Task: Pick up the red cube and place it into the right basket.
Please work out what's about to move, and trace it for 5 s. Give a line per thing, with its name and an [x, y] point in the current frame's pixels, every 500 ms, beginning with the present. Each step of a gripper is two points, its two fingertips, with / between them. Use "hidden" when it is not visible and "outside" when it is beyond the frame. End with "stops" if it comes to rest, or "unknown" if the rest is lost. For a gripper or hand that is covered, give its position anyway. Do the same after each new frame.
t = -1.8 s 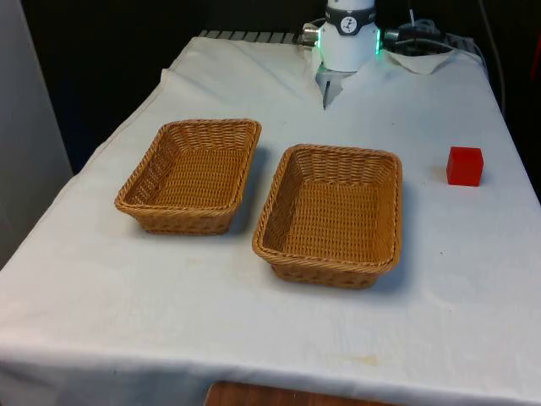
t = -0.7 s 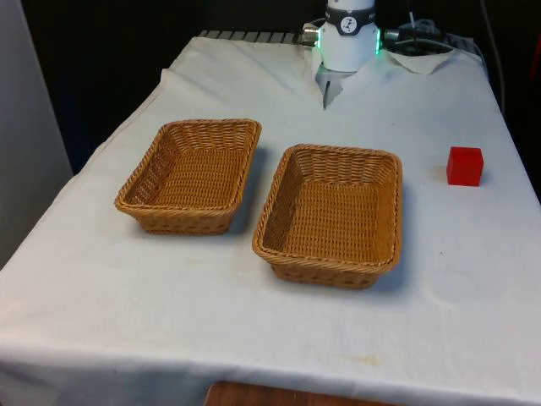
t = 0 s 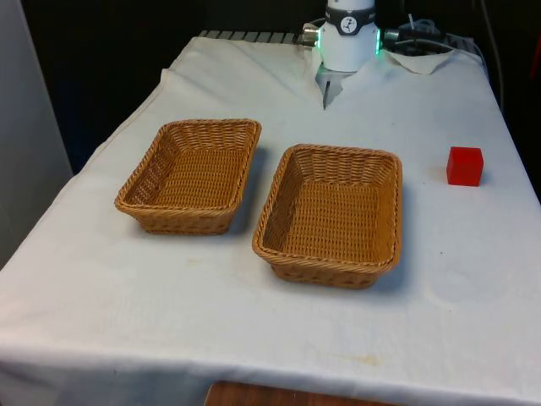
red cube: [465, 166] [465, 166] [465, 166] [465, 166] [465, 166] [465, 166] [465, 166] [464, 166] [464, 166] [466, 145] [451, 124]
black robot gripper: outside outside [452, 73]/[515, 74] [464, 101]/[524, 104] [467, 117]/[526, 119] [448, 143]/[506, 144] [444, 156]/[496, 157] [445, 165]/[489, 165] [446, 174]/[483, 174] [447, 152]/[484, 153] [431, 132]/[469, 132]

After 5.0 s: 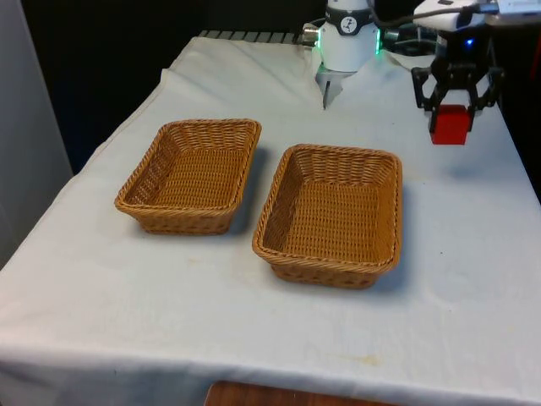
red cube: [451, 124] [427, 116] [389, 119] [353, 119] [316, 120] [278, 125] [243, 132] [210, 138] [194, 156] [188, 173] [187, 176]
black robot gripper: [431, 132]/[469, 132] [407, 124]/[445, 124] [370, 127]/[407, 127] [334, 127]/[371, 128] [297, 127]/[333, 129] [259, 132]/[295, 135] [225, 139]/[260, 142] [192, 144]/[227, 148] [176, 162]/[210, 166] [162, 166]/[213, 170] [153, 156]/[210, 161]

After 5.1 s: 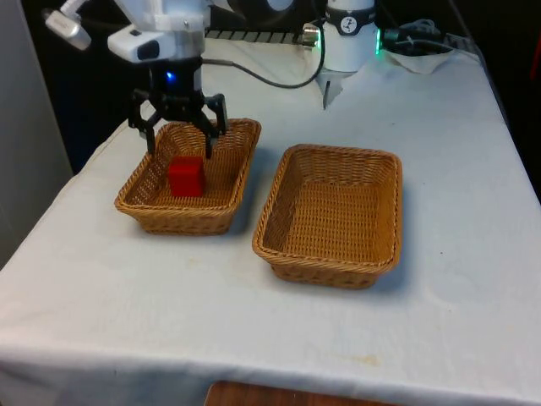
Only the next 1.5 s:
black robot gripper: [151, 153]/[209, 158] [157, 132]/[219, 136] [170, 115]/[235, 117] [196, 110]/[263, 110]

